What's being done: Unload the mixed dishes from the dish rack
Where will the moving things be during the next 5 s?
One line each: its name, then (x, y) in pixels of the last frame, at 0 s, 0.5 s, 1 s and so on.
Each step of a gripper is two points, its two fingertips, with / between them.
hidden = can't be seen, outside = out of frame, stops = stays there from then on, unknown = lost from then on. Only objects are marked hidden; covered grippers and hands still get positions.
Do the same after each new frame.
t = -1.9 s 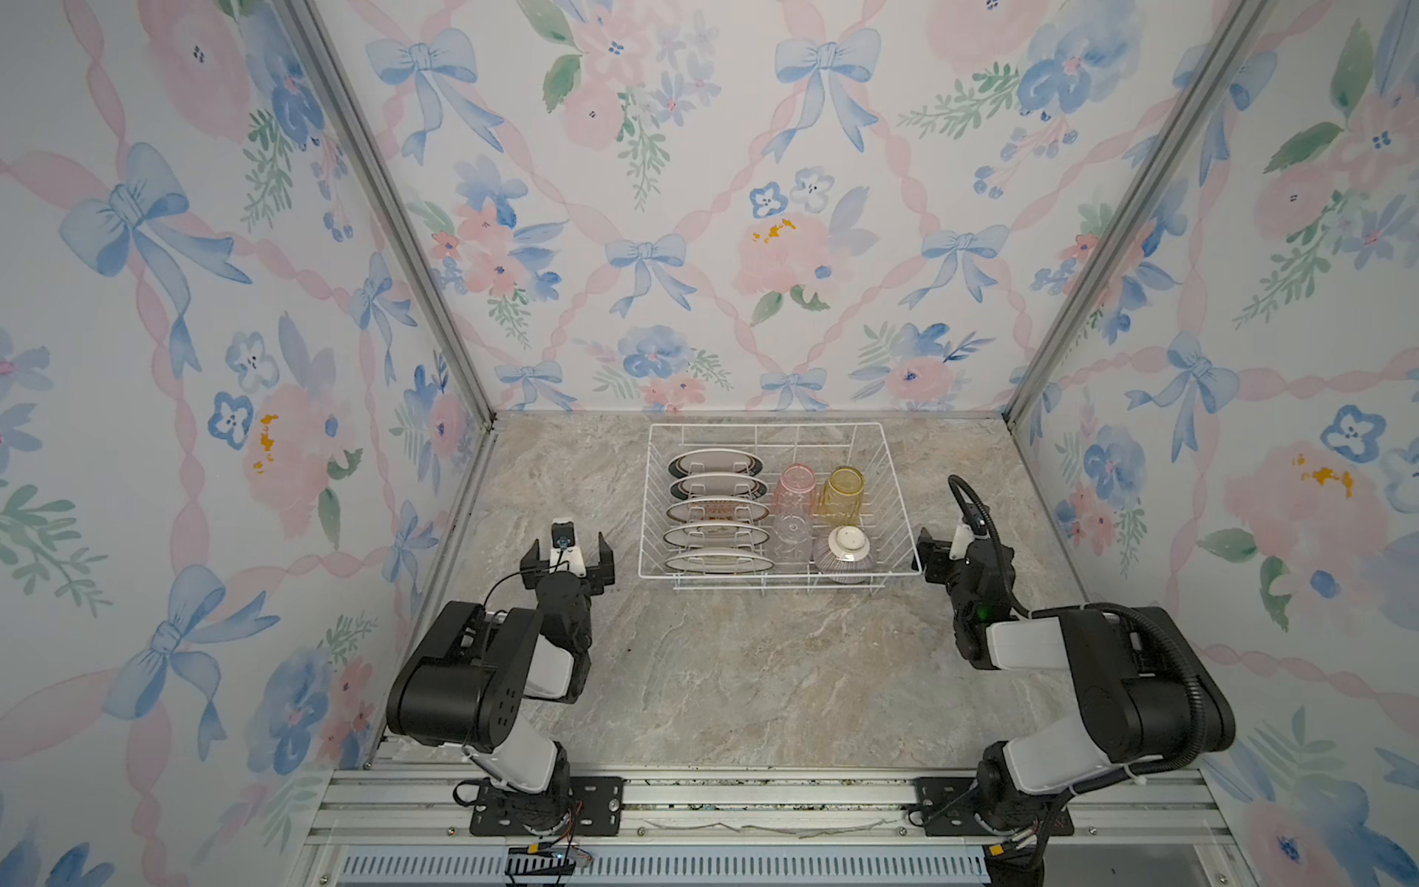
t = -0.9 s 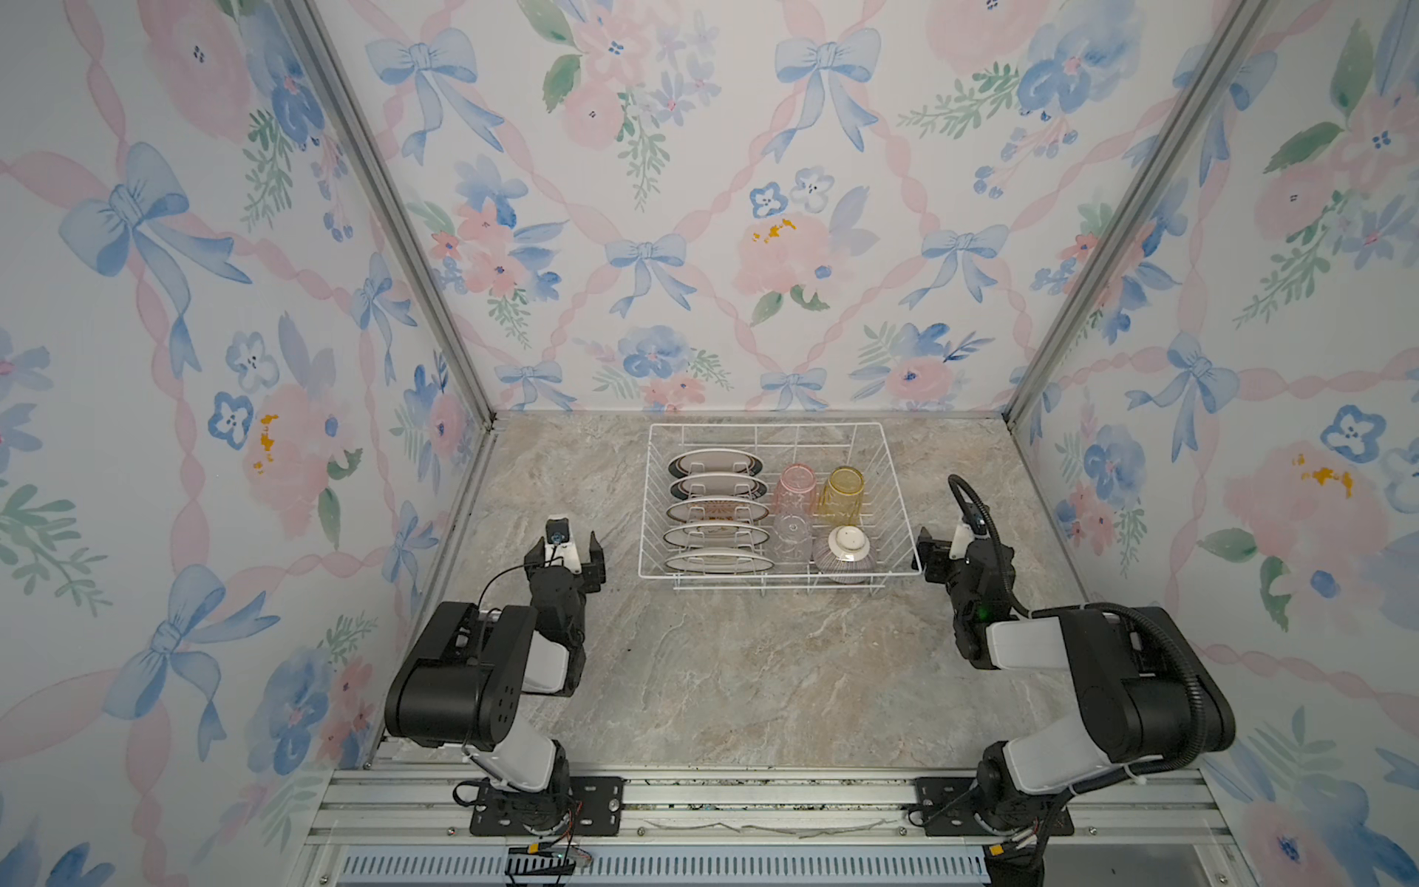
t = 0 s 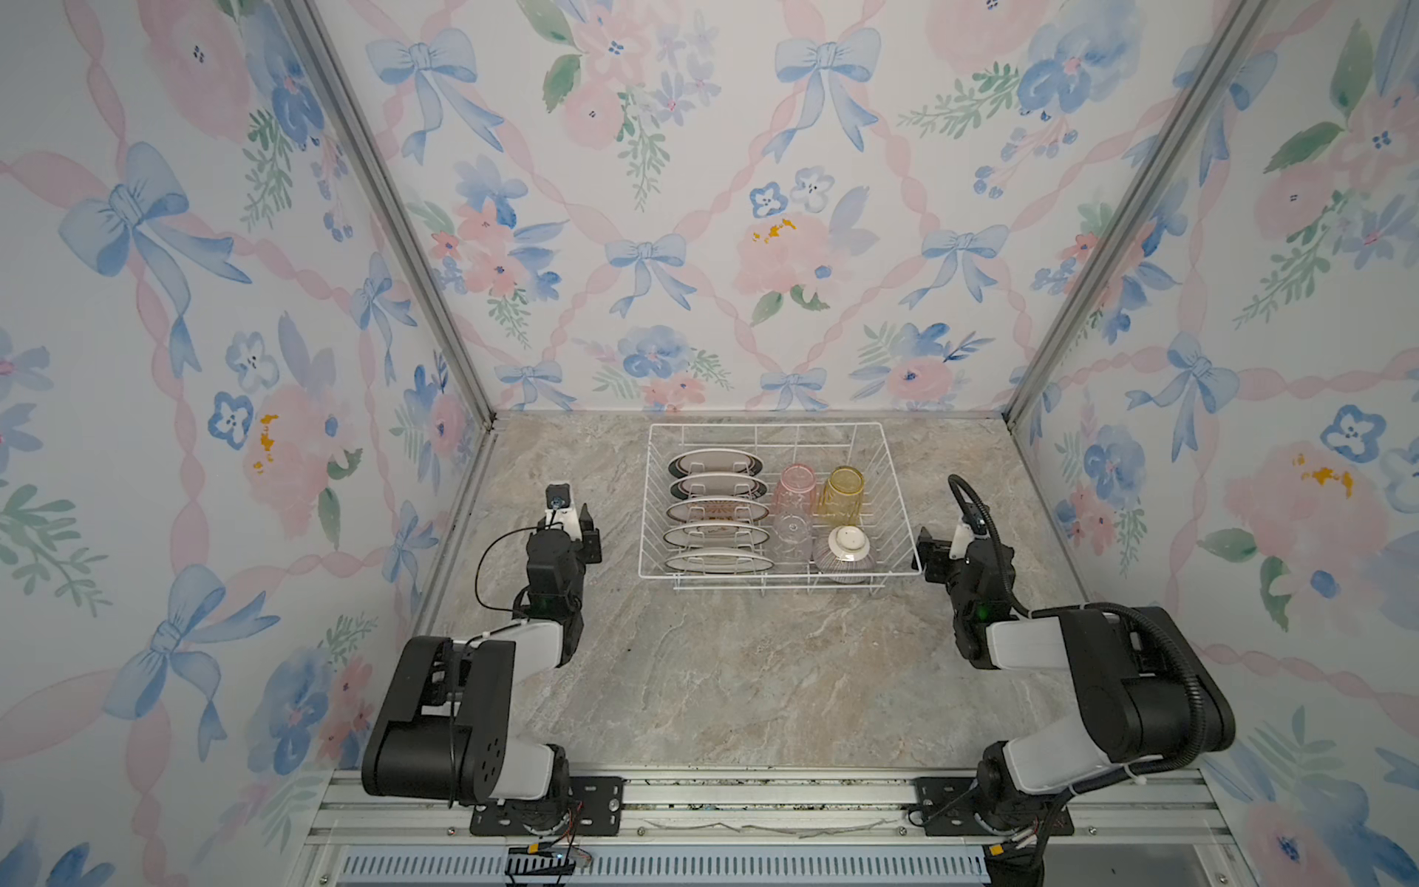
robot's left gripper: (562, 510)/(584, 509) (619, 410)/(649, 417) (684, 417)/(705, 430) (705, 424)/(715, 435) (711, 442)/(722, 455) (711, 446)/(719, 458) (711, 449)/(718, 460) (709, 446)/(713, 452) (704, 442)/(704, 443) (694, 435)/(694, 436) (692, 415)/(692, 415)
robot's right gripper: (922, 531)/(977, 537) (932, 530)/(967, 534) (934, 443)/(969, 444) (885, 458)/(917, 456) (862, 459)/(893, 456) (861, 457)/(891, 455) stops

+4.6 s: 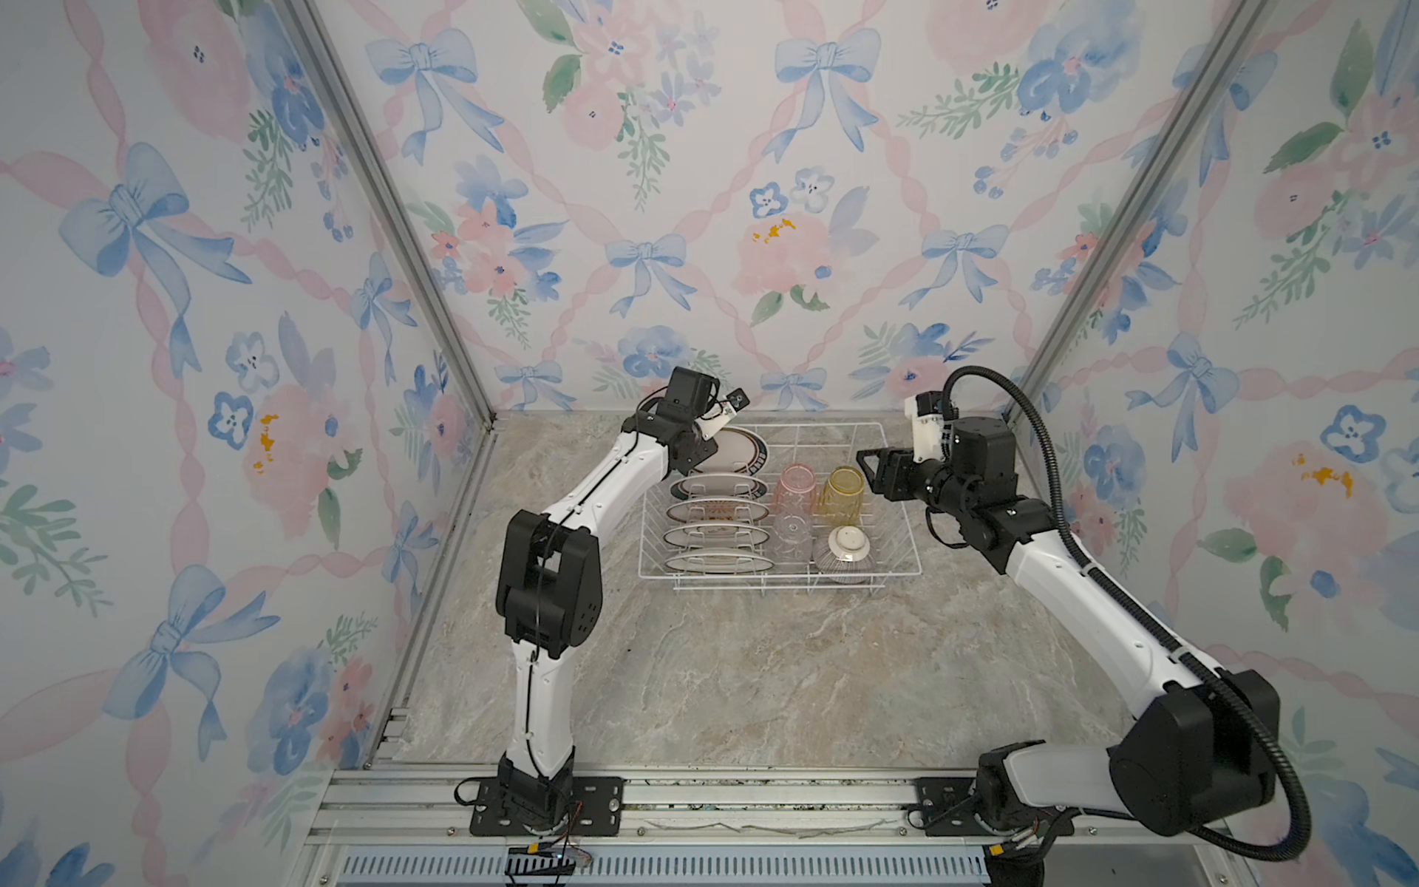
green-rimmed white plate: (721, 452) (708, 440) (696, 428) (706, 426) (717, 424) (719, 420) (722, 419) (724, 419) (722, 416) (719, 407) (724, 400)
robot's left gripper: (694, 433)/(694, 433) (690, 412)/(690, 412) (683, 398)/(683, 398) (674, 406)/(674, 406) (677, 414)/(677, 414) (679, 413)/(679, 413) (676, 414)/(676, 414) (676, 432)/(676, 432) (675, 441)/(675, 441) stops
robot's right gripper: (857, 455)/(887, 454) (852, 457)/(880, 456) (847, 457)/(874, 456) (837, 465)/(862, 463) (837, 465)/(862, 463) (790, 434)/(800, 435) (777, 397)/(786, 398) (762, 406)/(772, 406) (750, 417)/(758, 417) stops

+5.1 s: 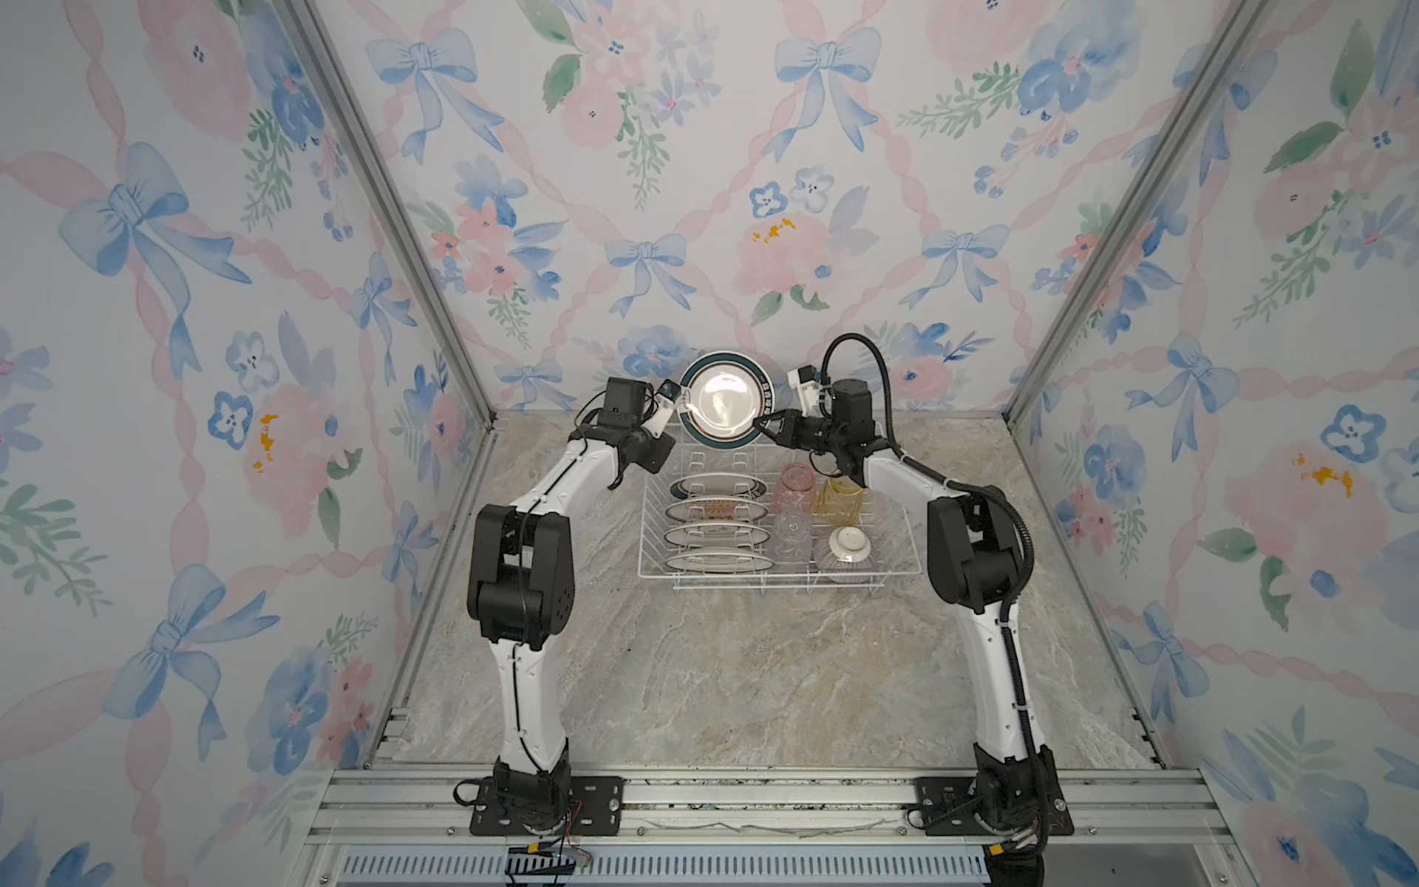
green-rimmed white plate: (725, 399) (792, 328) (958, 459) (966, 502) (948, 520) (942, 532) stops
robot's left gripper: (659, 443)/(660, 443) (661, 431)/(666, 434) (681, 446)/(689, 451) (687, 442)/(695, 447) (687, 455)/(697, 460) (689, 461)/(699, 466) (691, 475)/(702, 481) (703, 481)/(710, 487) (714, 470)/(721, 477) (708, 454)/(714, 460) (701, 461)/(704, 463)
robot's right gripper: (753, 421)/(753, 421) (824, 362)/(825, 363) (1019, 491)/(1020, 492) (984, 533)/(985, 534) (966, 550)/(967, 551) (965, 559)/(972, 569) (992, 556)/(1006, 571) (982, 499)/(1002, 510) stops

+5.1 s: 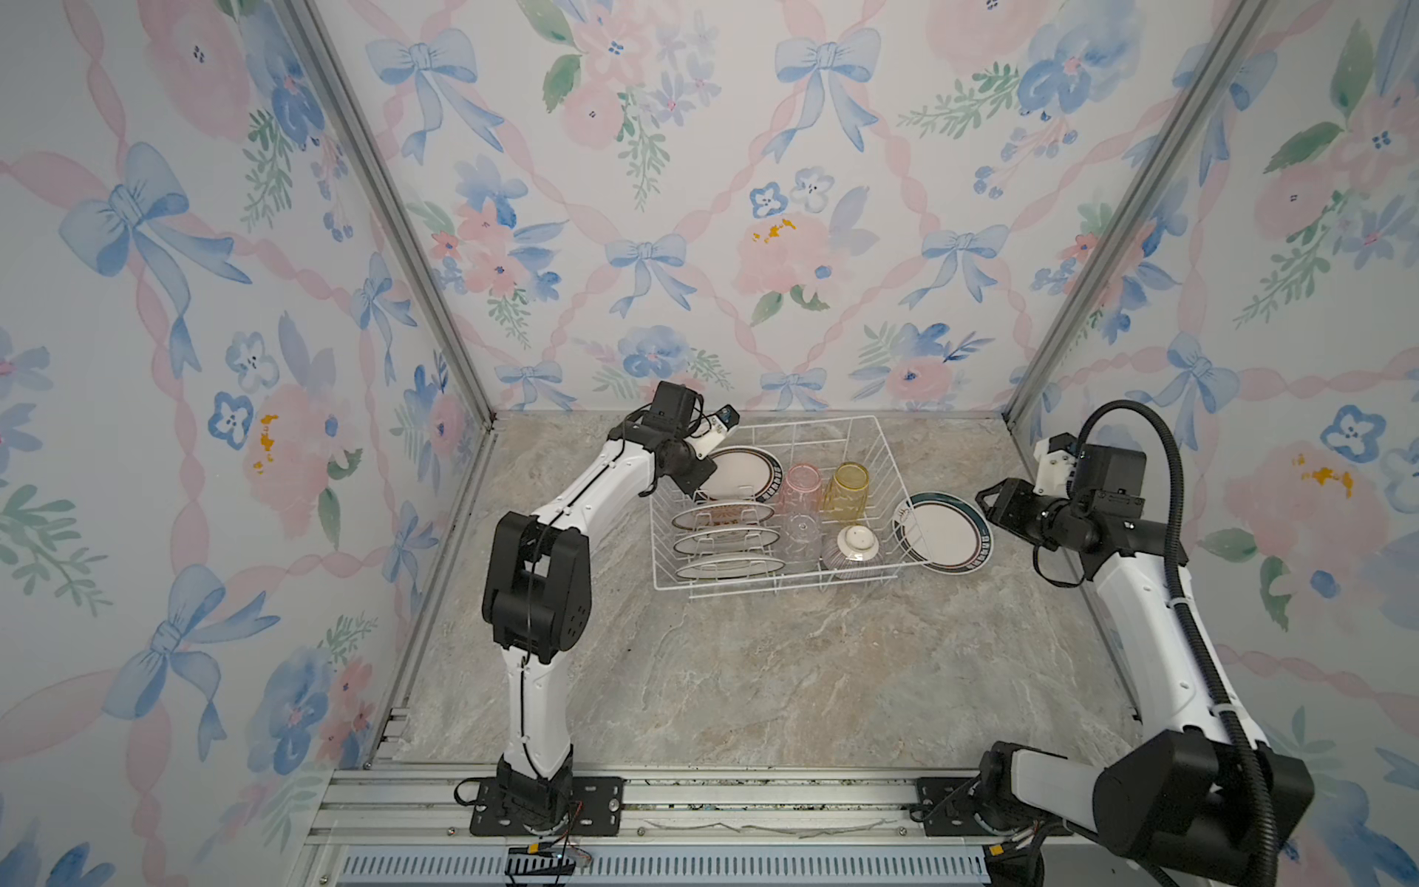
green-rimmed white plate: (734, 477) (738, 475) (725, 439) (727, 404) (769, 421) (811, 439) (880, 446) (988, 465) (974, 505) (963, 526) (954, 532)
robot's left gripper: (702, 465)/(704, 467) (703, 467)/(703, 467) (690, 439)/(690, 439) (689, 408)/(689, 408) (737, 422)/(737, 422) (781, 444)/(781, 444) (783, 439)/(791, 443) (723, 445)/(739, 451) (684, 453)/(702, 458) stops
robot's right gripper: (978, 496)/(998, 507) (969, 495)/(989, 504) (918, 492)/(935, 497) (878, 476)/(890, 479) (851, 459)/(860, 460) (841, 449)/(846, 450) (858, 447)/(859, 447) (1026, 487)/(1028, 490) (994, 540)/(996, 543) (972, 537)/(973, 539) (964, 539)/(968, 546)

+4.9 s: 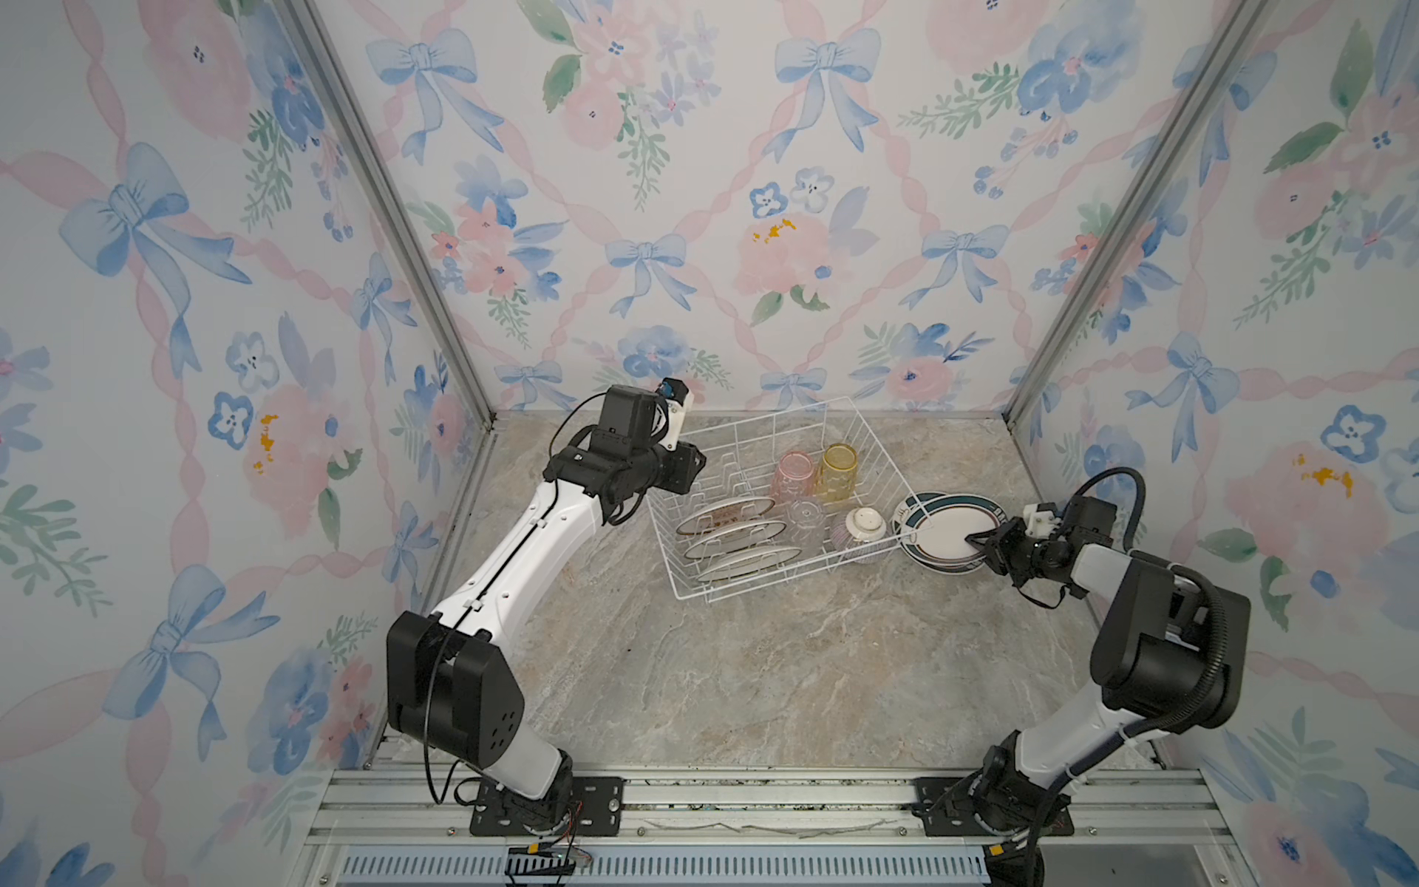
robot's left gripper: (684, 457)/(701, 461) (679, 459)/(696, 463) (676, 462)/(694, 466) (676, 465)/(694, 469) (677, 468)/(695, 473) (685, 479)/(704, 485) (706, 499)/(725, 511) (709, 493)/(727, 508) (708, 493)/(725, 508) (707, 483)/(716, 490) (715, 482)/(720, 486)
robot's right gripper: (966, 538)/(969, 544) (961, 547)/(971, 562) (965, 555)/(986, 578) (959, 549)/(988, 573) (951, 543)/(983, 568) (945, 538)/(979, 563) (997, 520)/(1034, 549) (991, 509)/(1028, 536) (989, 508)/(1025, 535) stops

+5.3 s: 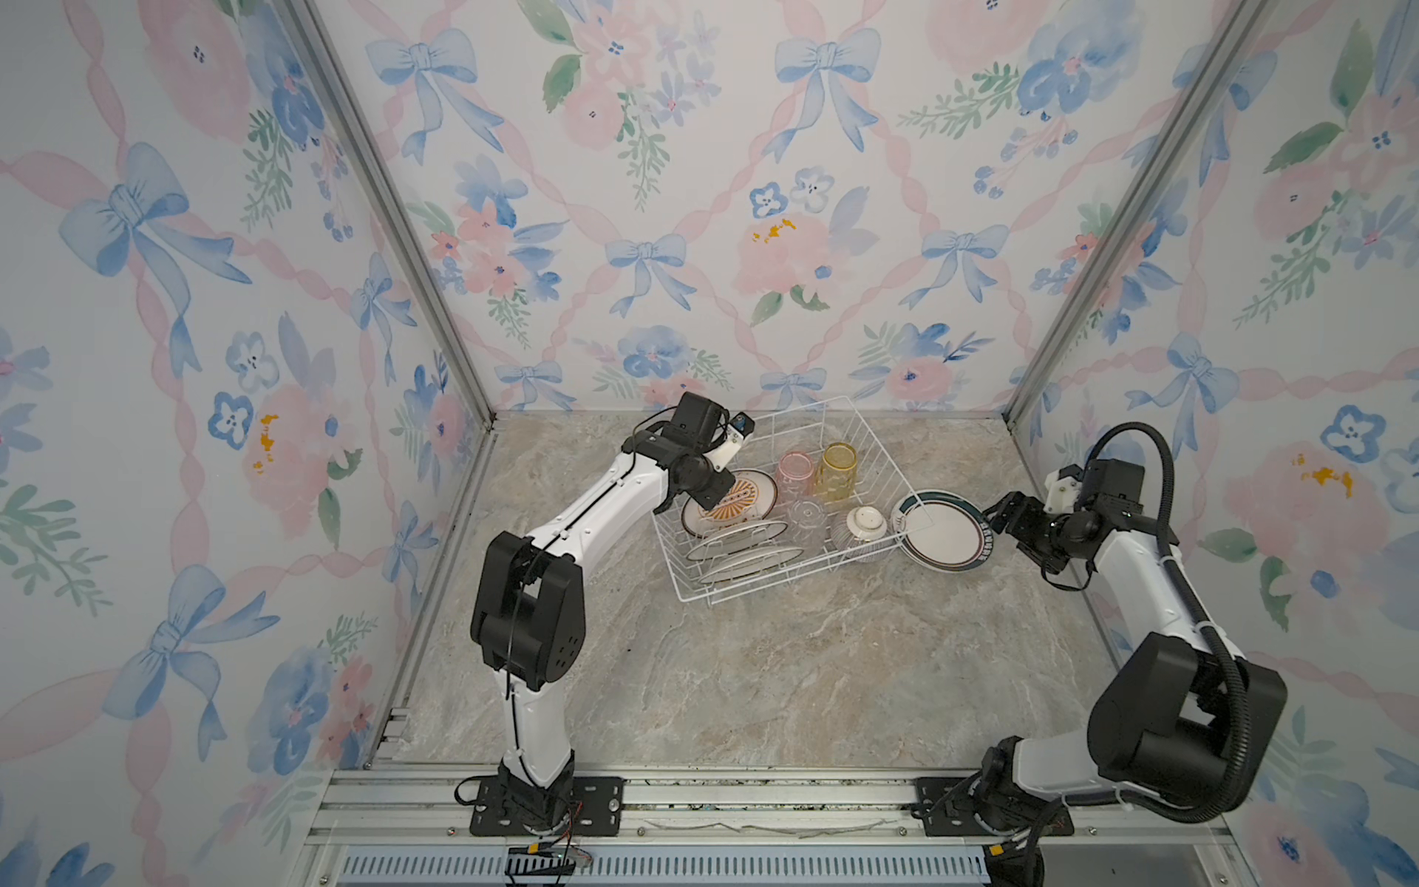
orange sunburst plate: (730, 503) (732, 487) (731, 468) (733, 447) (753, 439) (782, 449) (798, 451) (817, 442) (1012, 451) (991, 496) (969, 523)
robot's left gripper: (714, 480)/(718, 484) (712, 474)/(714, 476) (691, 449)/(692, 449) (690, 442)/(690, 442) (709, 433)/(709, 433) (739, 442)/(739, 442) (749, 444)/(749, 444) (746, 444)/(755, 446) (702, 439)/(717, 443) (660, 479)/(676, 481) (659, 479)/(674, 481)
robot's right gripper: (982, 516)/(1017, 543) (974, 511)/(1010, 537) (942, 506)/(976, 526) (895, 484)/(918, 495) (836, 473)/(850, 476) (805, 470)/(818, 474) (812, 458)/(813, 459) (834, 449)/(835, 450) (1022, 461)/(1023, 463) (1008, 531)/(1010, 534) (975, 533)/(977, 536)

